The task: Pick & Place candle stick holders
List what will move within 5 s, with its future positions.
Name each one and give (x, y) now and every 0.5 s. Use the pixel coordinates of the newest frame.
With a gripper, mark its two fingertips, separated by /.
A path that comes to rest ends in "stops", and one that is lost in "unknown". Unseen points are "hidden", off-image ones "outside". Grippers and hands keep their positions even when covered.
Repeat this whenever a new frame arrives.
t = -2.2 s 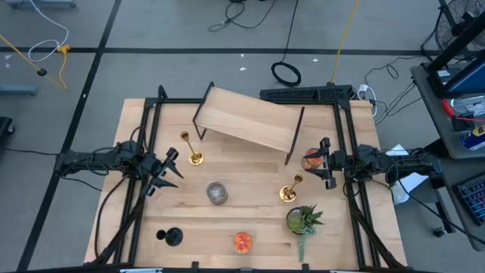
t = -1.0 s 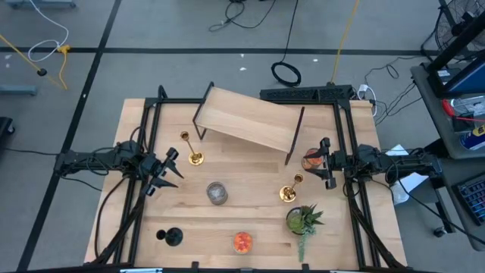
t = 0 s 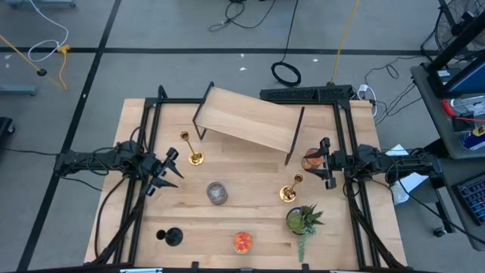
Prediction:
robot's left gripper: (183, 179)/(177, 187) (183, 179)/(177, 187) (183, 179)/(177, 187) (183, 179)/(177, 187) (183, 179)/(177, 187) (183, 179)/(177, 187) (183, 179)/(177, 187) (183, 179)/(177, 187) (183, 179)/(177, 187) (189, 165)/(186, 174) (194, 157)/(193, 165)
robot's right gripper: (305, 170)/(303, 159) (305, 170)/(303, 159) (305, 170)/(303, 159) (305, 170)/(303, 159) (305, 170)/(303, 159) (305, 170)/(303, 159) (305, 170)/(303, 159) (305, 170)/(303, 159) (310, 165)/(309, 154) (317, 135)/(321, 126) (313, 137)/(316, 129)

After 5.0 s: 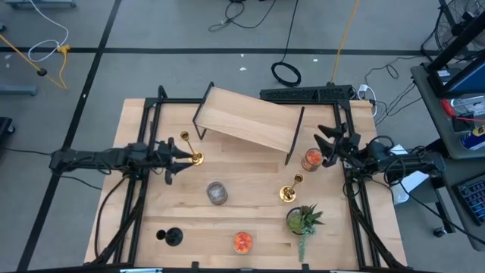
robot's left gripper: (194, 157)/(193, 165) (195, 157)/(197, 164) (193, 150)/(196, 157) (193, 149)/(196, 155) (193, 153)/(196, 159) (192, 149)/(195, 155) (195, 144)/(198, 150) (194, 142)/(198, 149) (192, 138)/(197, 144) (196, 141)/(196, 142) (201, 143)/(201, 144)

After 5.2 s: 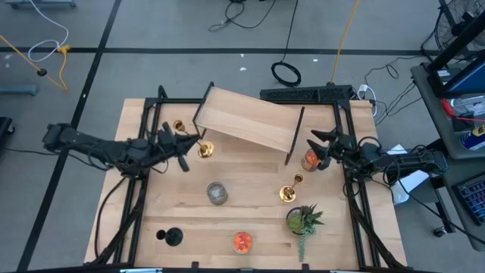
gold candlestick holder: (194, 140) (212, 110) (220, 87) (221, 78) (220, 79) (220, 81) stops
robot's left gripper: (200, 135)/(200, 135) (218, 109)/(218, 110) (227, 76)/(228, 77) (223, 73)/(224, 73) (222, 73)/(225, 75) (220, 81)/(225, 85) (212, 84)/(217, 89) (210, 95)/(214, 101) (213, 104)/(217, 110) (216, 109)/(219, 115) (218, 113)/(221, 119)
robot's right gripper: (306, 142)/(310, 134) (304, 145)/(308, 137) (304, 145)/(307, 137) (303, 146)/(307, 138) (303, 146)/(307, 138) (303, 147)/(307, 139) (303, 179)/(300, 169) (300, 181)/(296, 171) (299, 193)/(293, 183) (292, 191)/(288, 183) (284, 188)/(284, 187)

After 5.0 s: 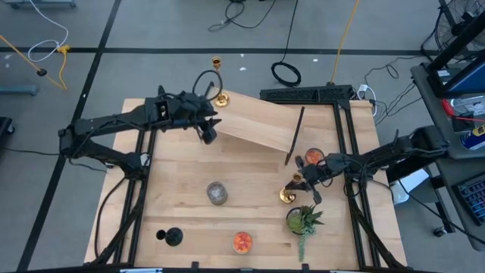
gold candlestick holder: (291, 189) (284, 182) (280, 169) (287, 122) (293, 109) (294, 103) stops
robot's left gripper: (218, 113)/(221, 119) (221, 121)/(224, 128) (213, 122)/(215, 129) (207, 131)/(209, 139) (207, 131)/(209, 138) (207, 131)/(209, 139) (207, 132)/(208, 139) (196, 141)/(199, 148) (184, 171)/(184, 179) (167, 204)/(165, 212) (166, 227)/(162, 234)
robot's right gripper: (284, 188)/(284, 187) (278, 179)/(278, 178) (270, 164)/(270, 163) (287, 103)/(287, 103) (289, 89)/(290, 89) (292, 86)/(292, 86) (289, 90)/(294, 86) (297, 100)/(306, 93) (292, 120)/(300, 111) (287, 139)/(292, 128) (285, 147)/(289, 135)

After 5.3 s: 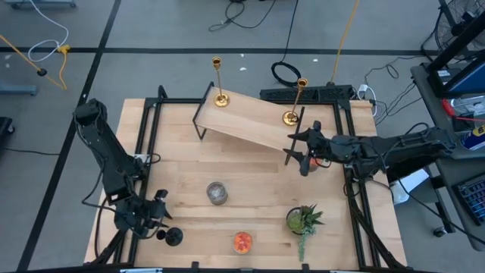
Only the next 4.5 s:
black candlestick holder: (170, 237) (170, 237) (170, 237) (170, 237) (175, 233) (194, 218) (218, 180) (239, 134) (252, 107) (251, 98)
robot's left gripper: (172, 221)/(168, 229) (167, 225)/(164, 232) (167, 228)/(163, 235) (170, 238)/(165, 245) (169, 240)/(168, 241) (197, 217)/(197, 218) (220, 189)/(220, 190) (241, 126)/(241, 127) (255, 100)/(256, 101) (252, 96)/(252, 96)
robot's right gripper: (284, 147)/(288, 135) (280, 151)/(284, 139) (279, 151)/(284, 139) (279, 151)/(284, 139) (279, 151)/(284, 139) (278, 149)/(282, 137) (278, 149)/(282, 136) (277, 160)/(279, 148) (285, 170)/(285, 158) (286, 169)/(286, 157)

